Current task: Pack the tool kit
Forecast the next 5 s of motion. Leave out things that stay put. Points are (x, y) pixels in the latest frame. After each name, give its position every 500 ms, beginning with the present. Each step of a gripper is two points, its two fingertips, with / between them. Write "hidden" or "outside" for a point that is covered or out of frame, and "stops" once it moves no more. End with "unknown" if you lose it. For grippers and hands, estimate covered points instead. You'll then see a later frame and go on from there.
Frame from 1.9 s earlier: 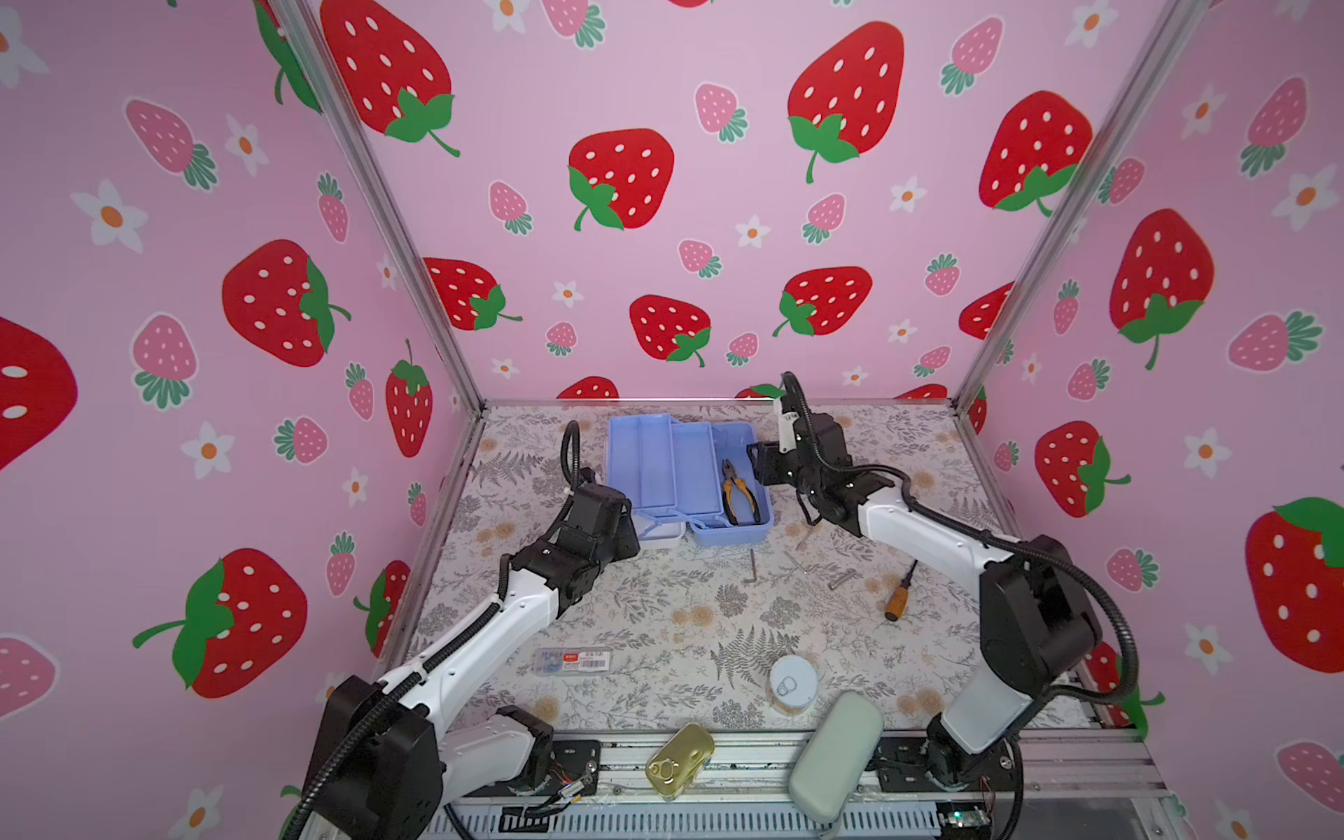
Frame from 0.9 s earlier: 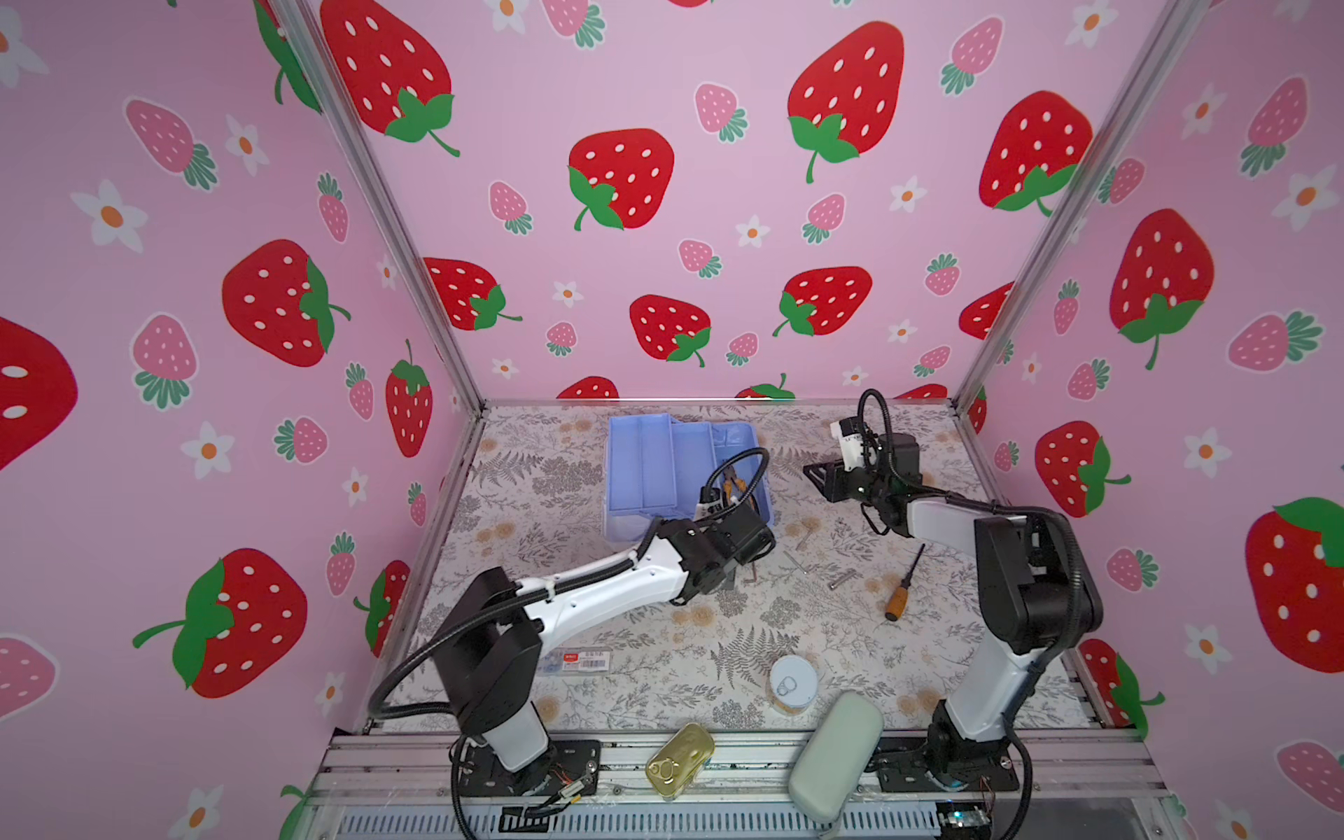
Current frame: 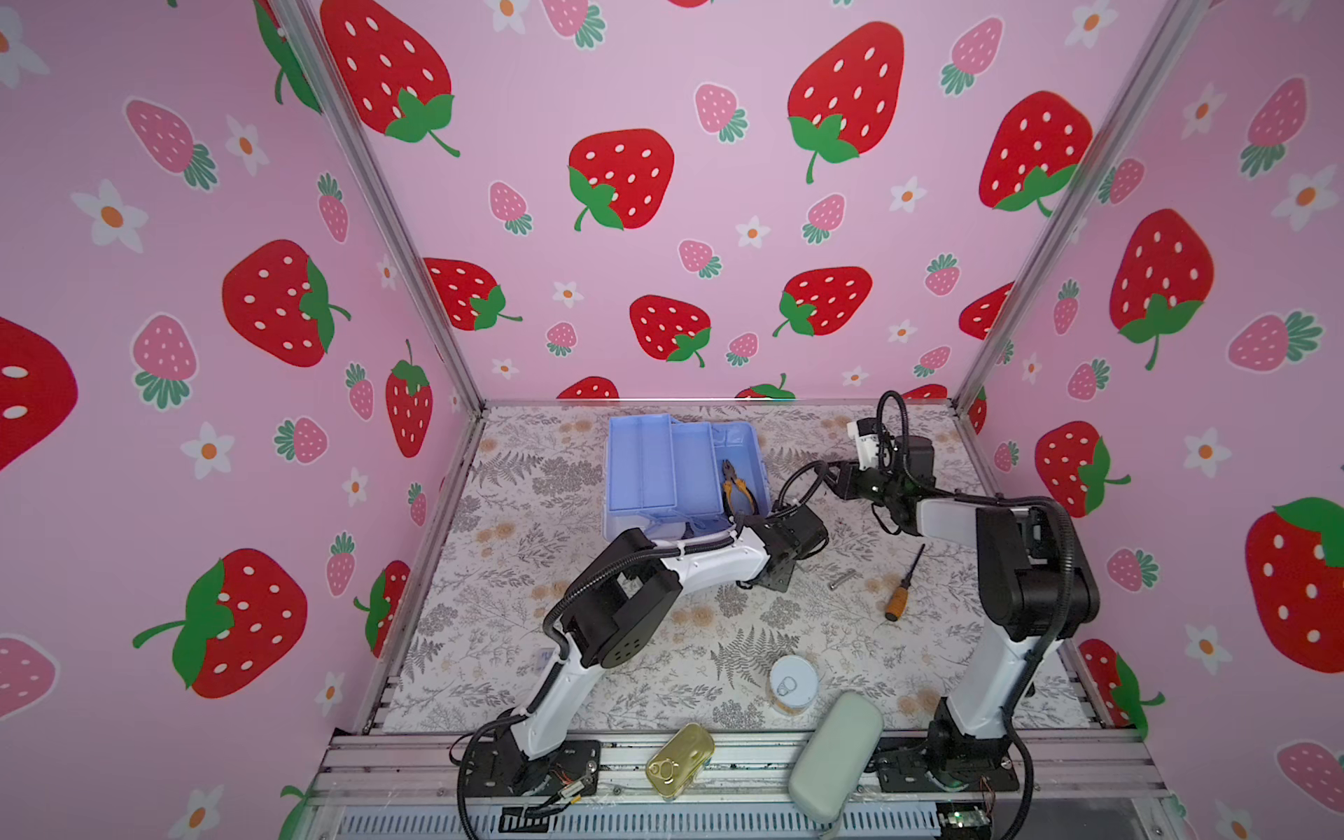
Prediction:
left gripper: (760, 584)/(781, 588) (747, 567)/(767, 569) (712, 529)/(731, 527) (679, 497)/(697, 493) (670, 497)/(693, 492) (733, 503)/(754, 495) (762, 506)/(782, 496) (808, 530)/(822, 519) (846, 551)/(856, 538) (858, 555)/(866, 544) (863, 560)/(871, 549)
right gripper: (815, 466)/(830, 489) (815, 466)/(830, 489) (815, 466)/(830, 489) (815, 466)/(830, 489) (818, 467)/(832, 490) (834, 468)/(845, 493) (849, 486)/(850, 513) (866, 526)/(861, 552) (883, 558)/(874, 582) (888, 568)/(879, 590) (883, 572)/(876, 591)

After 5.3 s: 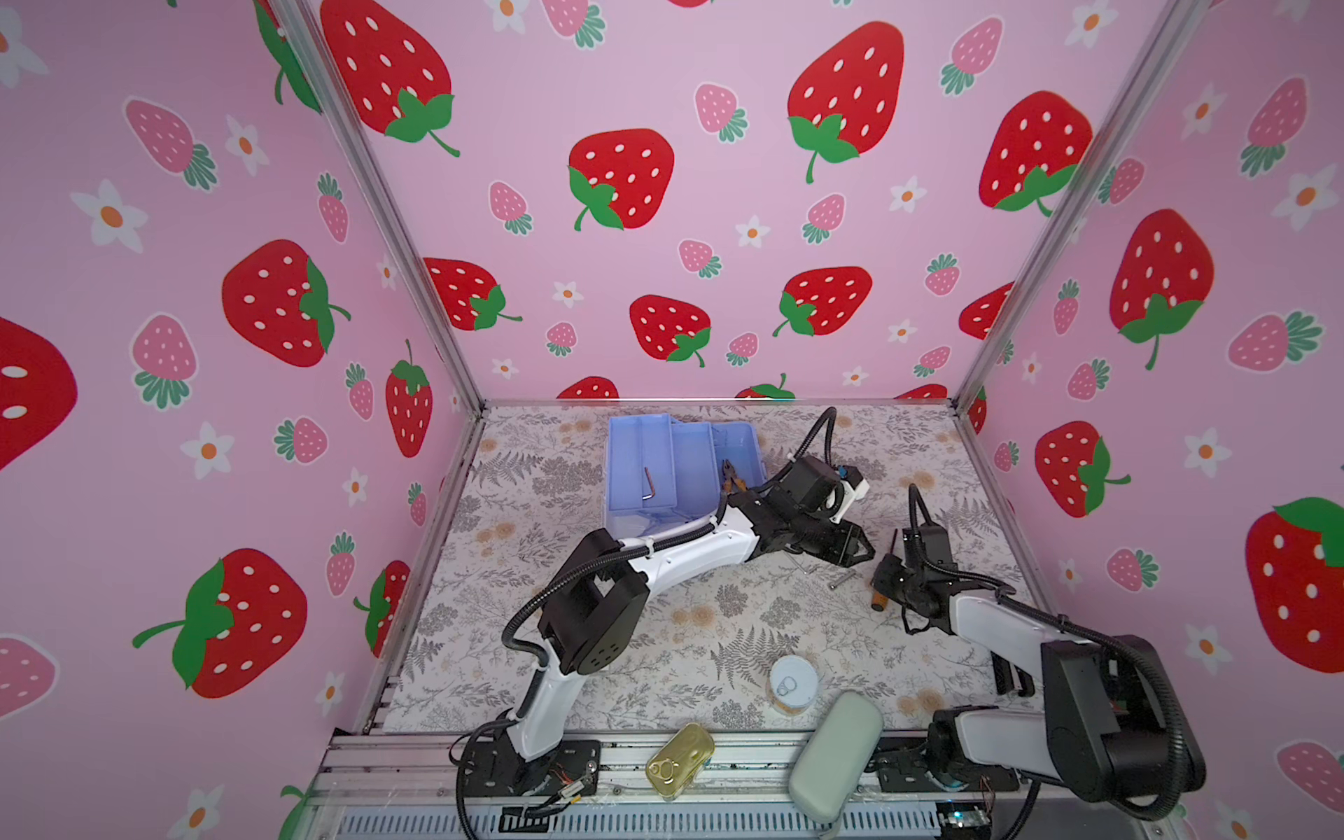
orange-handled screwdriver: (884, 580) (872, 524) (816, 472) (714, 447) hidden hidden hidden (680, 485) stops
left gripper: (865, 561)/(874, 550) (857, 559)/(866, 548) (814, 546)/(824, 533) (716, 521)/(722, 502) (710, 520)/(717, 502) (703, 519)/(712, 502) (753, 540)/(764, 525) (826, 580)/(840, 564) (844, 593)/(858, 575) stops
right gripper: (880, 571)/(874, 588) (866, 522)/(869, 541) (813, 471)/(819, 489) (710, 451)/(718, 468) (702, 457)/(712, 476) (695, 462)/(706, 483) (762, 480)/(769, 504) (843, 509)/(845, 534) (865, 517)/(865, 540) (873, 522)/(872, 545) (876, 520)/(874, 543)

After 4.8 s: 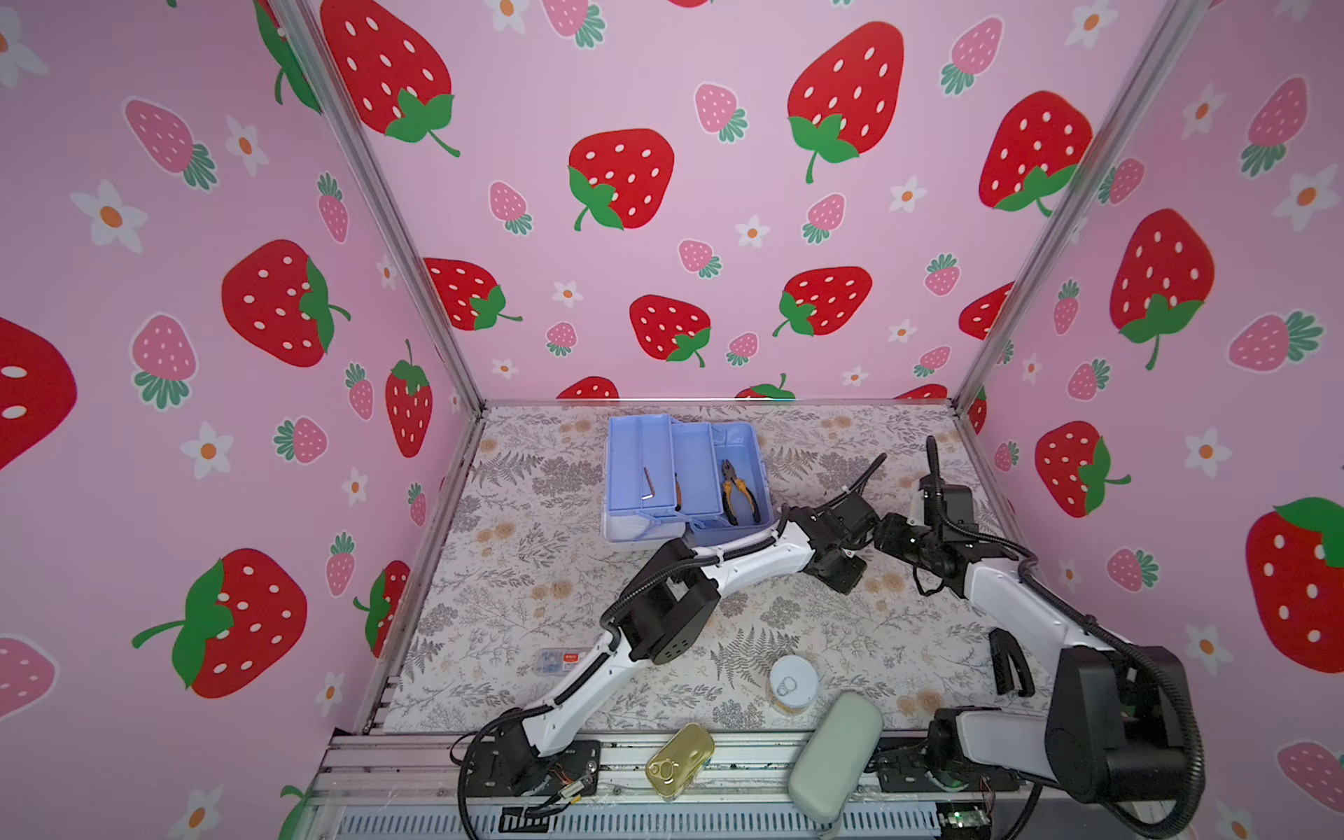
left gripper: (846, 590)/(861, 573) (844, 594)/(861, 577) (769, 509)/(780, 493) (704, 475)/(712, 461) (654, 481)/(667, 471) (628, 487)/(649, 479) (666, 500)/(687, 493) (775, 567)/(794, 563) (783, 561)/(802, 559) stops
right gripper: (876, 523)/(874, 546) (876, 514)/(876, 538) (871, 516)/(876, 539) (866, 517)/(873, 540) (863, 517)/(871, 540) (863, 517)/(871, 540) (817, 529)/(821, 554) (800, 531)/(804, 556) (802, 527)/(804, 544) (804, 531)/(806, 544) (812, 513)/(814, 524)

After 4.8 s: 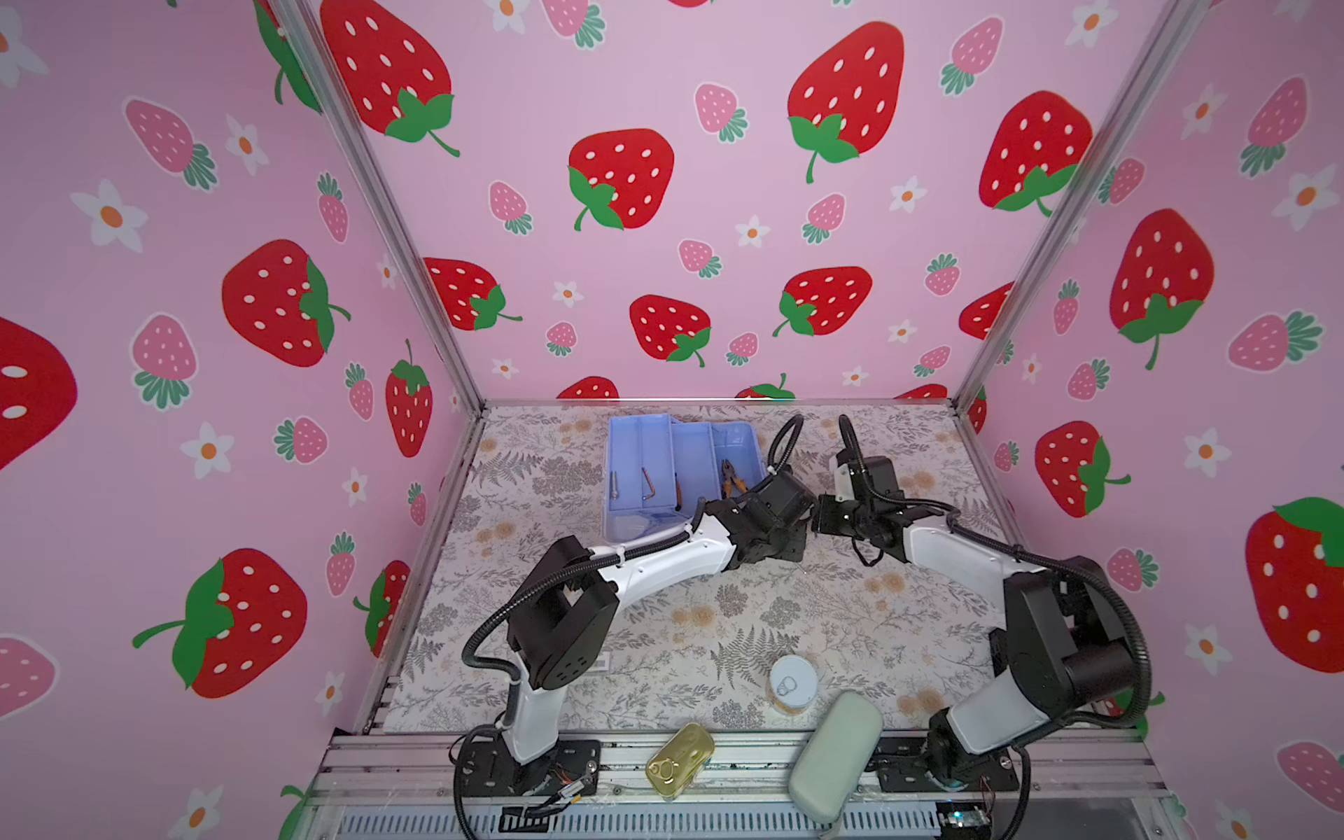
left gripper: (787, 559)/(804, 554) (796, 551)/(807, 542) (799, 543)/(806, 529) (797, 537)/(803, 520) (792, 525)/(798, 508) (797, 523)/(802, 510) (797, 521)/(801, 513) (781, 513)/(785, 507) (754, 506)/(761, 498) (703, 503)/(713, 496) (659, 508)/(670, 503)

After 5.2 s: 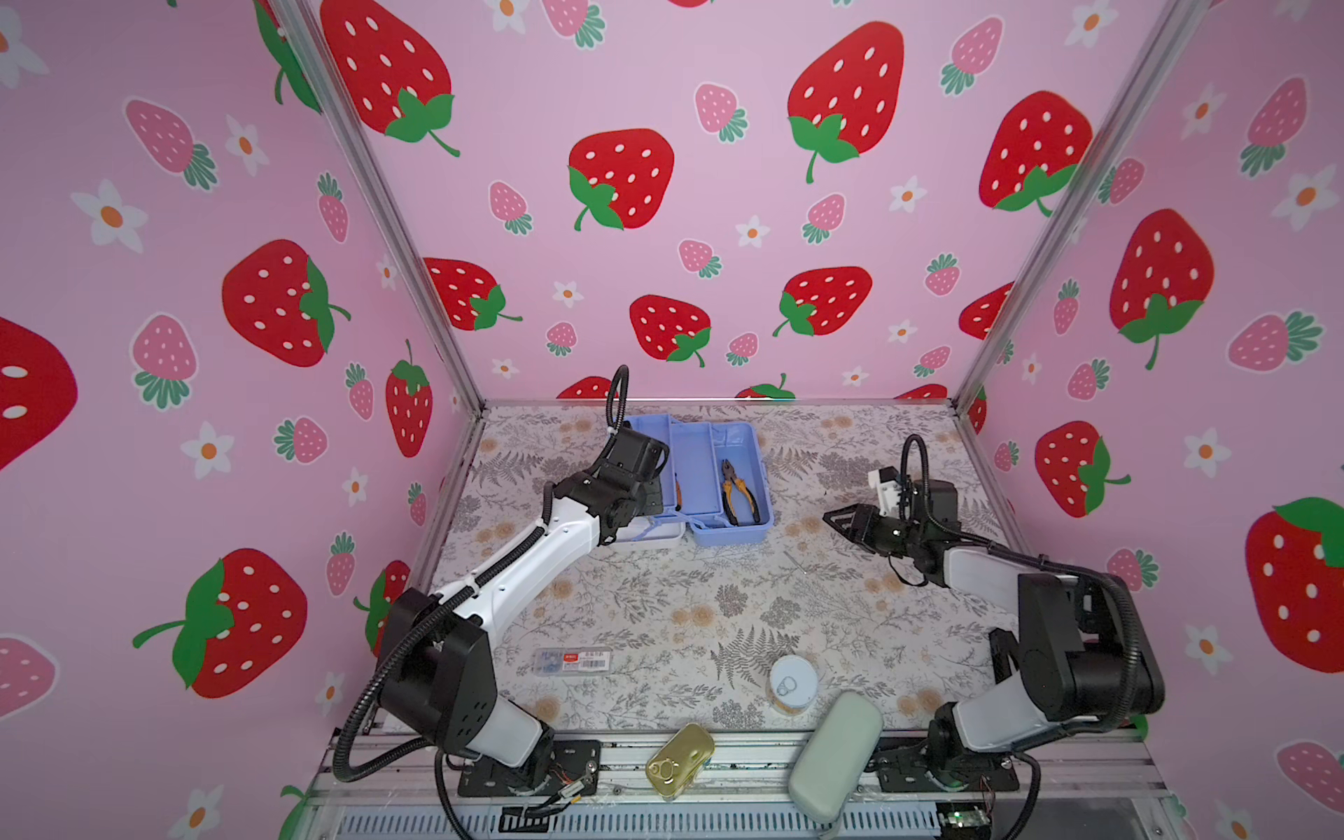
left gripper: (647, 512)/(659, 508) (653, 489)/(668, 485) (659, 473)/(677, 470) (664, 476)/(682, 473) (662, 505)/(678, 500) (680, 514)/(691, 502) (686, 500)/(693, 483) (689, 495)/(697, 475) stops
right gripper: (821, 514)/(834, 531) (821, 514)/(834, 531) (821, 516)/(834, 533) (817, 515)/(830, 535) (800, 513)/(813, 541) (783, 550)/(796, 580) (778, 559)/(785, 587) (780, 557)/(786, 585) (785, 553)/(789, 580) (789, 564)/(793, 591) (791, 552)/(794, 577)

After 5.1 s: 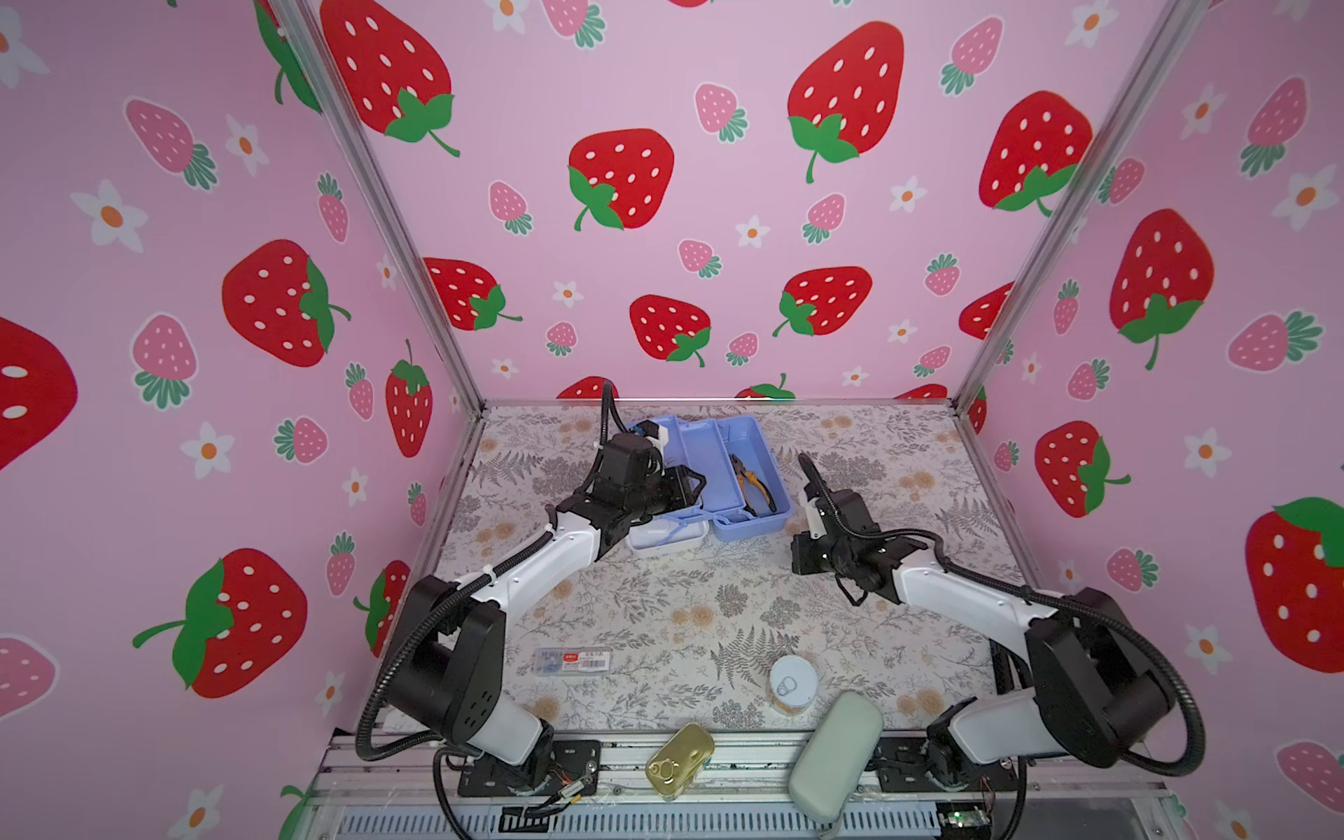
left gripper: (695, 500)/(706, 479) (685, 502)/(697, 479) (695, 508)/(703, 489) (700, 511)/(710, 491) (722, 518)/(733, 496) (770, 533)/(786, 511) (805, 541)/(826, 520) (823, 536)/(843, 518) (815, 526)/(830, 508) (784, 503)/(795, 484) (714, 462)/(731, 454)
right gripper: (792, 548)/(794, 573) (794, 535)/(806, 565) (794, 556)/(802, 584) (793, 558)/(798, 582) (803, 543)/(809, 567) (828, 509)/(845, 533) (821, 497)/(846, 521) (822, 496)/(847, 521) (827, 497)/(851, 523) (828, 503)/(855, 532) (838, 529)/(857, 561)

